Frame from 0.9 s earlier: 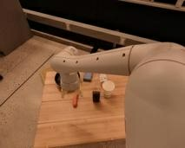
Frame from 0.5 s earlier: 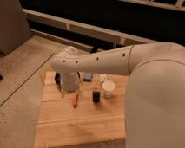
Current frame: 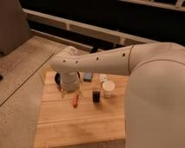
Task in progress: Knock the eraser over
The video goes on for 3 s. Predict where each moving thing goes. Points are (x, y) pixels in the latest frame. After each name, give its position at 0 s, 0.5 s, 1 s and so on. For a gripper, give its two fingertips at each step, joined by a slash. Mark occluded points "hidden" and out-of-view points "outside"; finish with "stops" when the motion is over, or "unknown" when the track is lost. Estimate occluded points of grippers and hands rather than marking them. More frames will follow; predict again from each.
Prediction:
robot's right gripper: (64, 98)/(82, 96) (64, 98)/(82, 96) (64, 98)/(82, 96) (64, 98)/(82, 96) (69, 103)/(87, 102) (74, 106)/(92, 106) (82, 103)/(99, 104)

